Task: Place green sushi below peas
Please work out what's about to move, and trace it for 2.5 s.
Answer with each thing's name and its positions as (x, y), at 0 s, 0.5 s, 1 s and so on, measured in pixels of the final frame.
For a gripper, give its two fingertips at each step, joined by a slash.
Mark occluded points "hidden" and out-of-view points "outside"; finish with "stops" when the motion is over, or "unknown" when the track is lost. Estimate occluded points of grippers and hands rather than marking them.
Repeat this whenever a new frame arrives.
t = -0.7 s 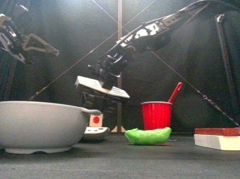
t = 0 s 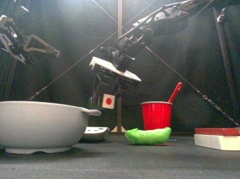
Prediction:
green sushi roll: (103, 102) (114, 100) (132, 97) (150, 106) (154, 113) (157, 119)
right gripper: (95, 102)/(108, 102) (109, 99)/(118, 100) (131, 97)/(136, 98) (150, 107)/(152, 107) (154, 115)/(156, 114) (157, 121)/(159, 120)

